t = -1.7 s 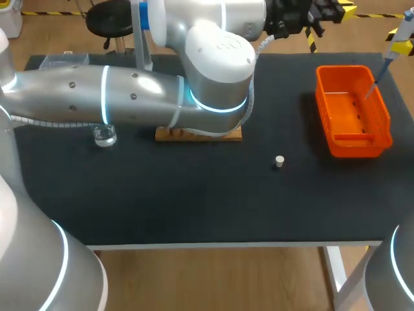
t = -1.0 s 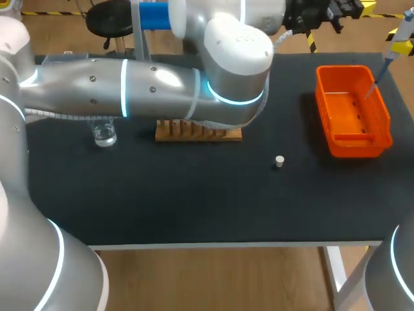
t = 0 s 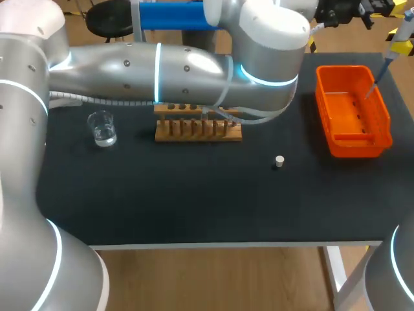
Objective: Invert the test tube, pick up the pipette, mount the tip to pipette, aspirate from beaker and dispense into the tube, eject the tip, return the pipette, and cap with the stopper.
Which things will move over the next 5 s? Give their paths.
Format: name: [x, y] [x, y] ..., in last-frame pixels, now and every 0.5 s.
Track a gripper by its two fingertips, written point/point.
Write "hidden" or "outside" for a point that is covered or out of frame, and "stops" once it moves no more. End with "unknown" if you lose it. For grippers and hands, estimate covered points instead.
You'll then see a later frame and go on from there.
clear pipette tip: [370, 91] [370, 91] [370, 91] [371, 92] [371, 93] [371, 94] [351, 108] [341, 113] stops
robot's left gripper: [407, 2]/[407, 2] [413, 3]/[413, 3] outside outside [413, 9]/[413, 9] [413, 12]/[413, 12] [412, 16]/[412, 16] outside outside outside outside/[380, 12]

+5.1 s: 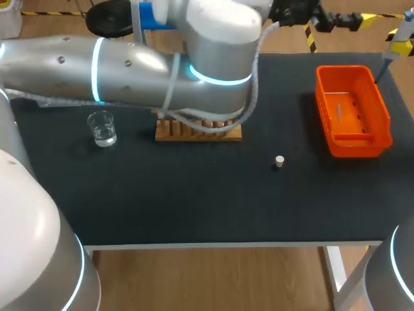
grey and blue pipette: [399, 40] [399, 40] [399, 40] [399, 40] [399, 40] [399, 40] [399, 40] [387, 44] [356, 54] [323, 66] [293, 74]
robot's left gripper: outside/[374, 16] [327, 14]/[342, 41] [291, 38]/[305, 66] [256, 49]/[268, 76] [236, 49]/[247, 76] [232, 52]/[244, 77] stops
robot's right gripper: [390, 45]/[386, 38] [390, 45]/[386, 38] [390, 45]/[386, 38] [390, 45]/[386, 38] [390, 45]/[386, 38] [390, 45]/[386, 38] [390, 45]/[386, 38] [379, 50]/[375, 43] [344, 63]/[340, 56] [308, 80]/[304, 72] [279, 86]/[276, 78]

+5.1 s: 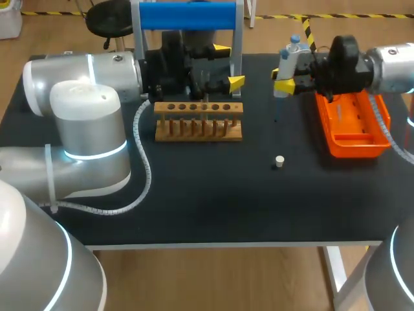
grey and blue pipette: [287, 73] [263, 75] [248, 75] [238, 73] [234, 72] stops
robot's left gripper: [232, 52]/[244, 77] [232, 52]/[244, 77] [232, 52]/[244, 77] [232, 52]/[244, 77] [232, 52]/[244, 76] [235, 59]/[240, 69] stops
robot's right gripper: [272, 84]/[270, 77] [249, 87]/[246, 80] [235, 88]/[232, 80] [226, 87]/[223, 79] [221, 85]/[218, 78] [218, 85]/[217, 78] [218, 86]/[216, 79] [227, 94]/[221, 71] [256, 84]/[251, 59] [247, 66]/[248, 44] [230, 45]/[234, 24]

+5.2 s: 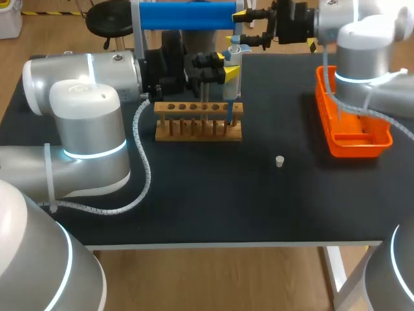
grey and blue pipette: [232, 73] [232, 73] [232, 73] [232, 73] [230, 73] [212, 66] [183, 55] [154, 43] [141, 31] [145, 23] [150, 18]
robot's left gripper: [236, 61]/[239, 67] [236, 61]/[239, 67] [236, 61]/[239, 67] [236, 61]/[239, 67] [236, 61]/[239, 67] [217, 60]/[221, 67] [167, 48]/[173, 53] [146, 31]/[153, 36] [140, 13]/[147, 17] [143, 5]/[151, 8] [148, 2]/[156, 4]
robot's right gripper: [225, 40]/[230, 20] [216, 32]/[224, 12] [212, 28]/[221, 9] stops

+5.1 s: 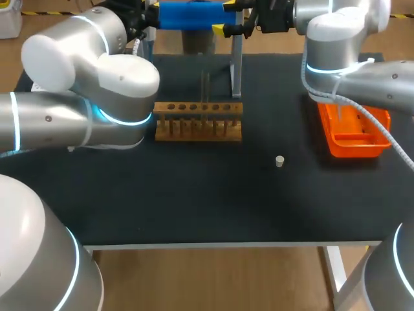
robot's left gripper: [148, 2]/[156, 4] [147, 3]/[156, 4] [148, 5]/[156, 6] [149, 5]/[157, 6] [151, 7]/[159, 7] [152, 8]/[160, 8] [153, 11]/[161, 11] [153, 15]/[162, 15] [148, 15]/[168, 15] [144, 6]/[175, 7] outside/[183, 5]

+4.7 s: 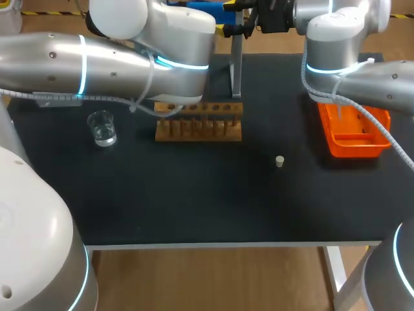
robot's left gripper: [148, 2]/[179, 5] outside/[183, 6] [157, 3]/[183, 20] [164, 18]/[182, 39] [173, 33]/[184, 54] [188, 46]/[196, 67] [194, 56]/[201, 77] [200, 63]/[207, 84] [205, 69]/[213, 90] [211, 75]/[218, 96] [211, 78]/[217, 98]

